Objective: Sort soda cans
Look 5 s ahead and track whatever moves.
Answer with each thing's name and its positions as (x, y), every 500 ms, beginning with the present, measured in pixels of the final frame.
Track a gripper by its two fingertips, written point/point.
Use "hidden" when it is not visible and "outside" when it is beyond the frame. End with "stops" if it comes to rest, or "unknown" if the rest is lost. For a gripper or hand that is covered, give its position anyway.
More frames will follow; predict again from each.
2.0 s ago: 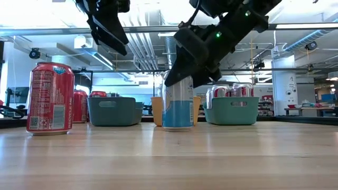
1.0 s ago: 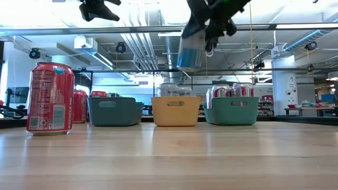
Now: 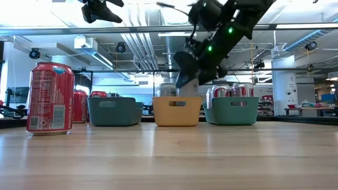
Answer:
red soda can: (51, 99) (51, 99) (51, 99) (51, 99) (51, 99) (51, 99) (51, 99) (69, 100) (80, 101) (87, 102) (91, 102)
left gripper: (121, 22)/(123, 6) (116, 16)/(118, 3) (111, 11)/(112, 1) outside outside outside outside outside outside outside (70, 84)/(74, 74)
right gripper: (177, 87)/(196, 87) (178, 65)/(194, 68) (178, 42)/(192, 50) (141, 24)/(158, 41) (94, 8)/(115, 34) (50, 48)/(80, 64) (31, 73)/(65, 80) (48, 86)/(79, 89) (72, 61)/(101, 66) (95, 26)/(123, 36) (117, 5)/(145, 17)

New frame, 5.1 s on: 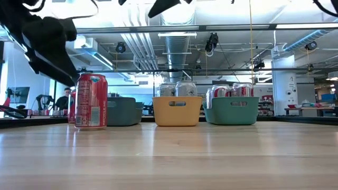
red soda can: (91, 102) (94, 102) (96, 102) (97, 102) (102, 96) (111, 81) (116, 78) (116, 90) (116, 103) stops
left gripper: (73, 86)/(80, 79) (79, 89)/(91, 86) (88, 94)/(105, 94) (94, 99)/(117, 98) (98, 94)/(120, 93) (105, 79)/(126, 80) (109, 76)/(128, 77) (108, 88)/(127, 89) (107, 100)/(126, 101) (105, 100)/(127, 102) (101, 82)/(115, 83)
right gripper: (120, 4)/(149, 17) (122, 1)/(149, 10) (121, 0)/(147, 6) (120, 0)/(145, 3) (120, 0)/(146, 2) outside outside outside outside outside outside

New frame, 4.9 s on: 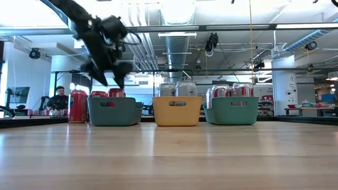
left gripper: (107, 86)/(122, 88) (77, 67)/(88, 60) (48, 51)/(50, 51) outside outside outside outside outside outside outside (88, 42)/(101, 40)

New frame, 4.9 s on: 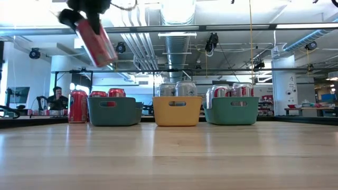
red soda can: (96, 42) (109, 67) (121, 92) (122, 100) (124, 104) (125, 105) (126, 105) (127, 105) stops
left gripper: (85, 37)/(99, 35) (100, 63)/(111, 61) (114, 88)/(124, 88) (115, 95)/(126, 96) (113, 96)/(127, 97) (106, 82)/(119, 82) (116, 90)/(122, 90) (122, 102)/(125, 102) (121, 109)/(124, 109) (118, 114)/(121, 114) (118, 111)/(121, 111)

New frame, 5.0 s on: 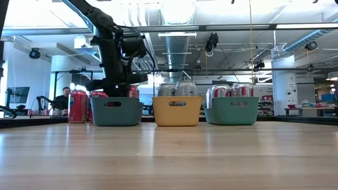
left gripper: (118, 111)/(121, 111) (118, 117)/(121, 117) (109, 106)/(112, 106) (98, 105)/(101, 105) (97, 98)/(100, 98) (110, 105)/(116, 103) (116, 104)/(121, 103) (106, 96)/(113, 95) (92, 86)/(102, 86) (78, 76)/(91, 76) (85, 83)/(94, 83)

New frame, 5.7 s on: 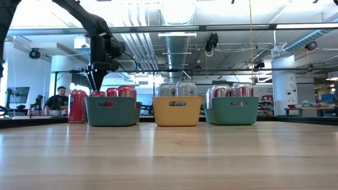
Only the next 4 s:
red soda can: (98, 107) (98, 107) (96, 94) (93, 72) (91, 50) (96, 68) (102, 90) (107, 97) (106, 104)
left gripper: (96, 93)/(98, 92) (96, 97)/(101, 97) (93, 86)/(99, 85) (89, 65)/(95, 63) (85, 43)/(90, 41) (92, 61)/(95, 60) (100, 84)/(102, 84) (107, 90)/(108, 91) (107, 80)/(110, 80)

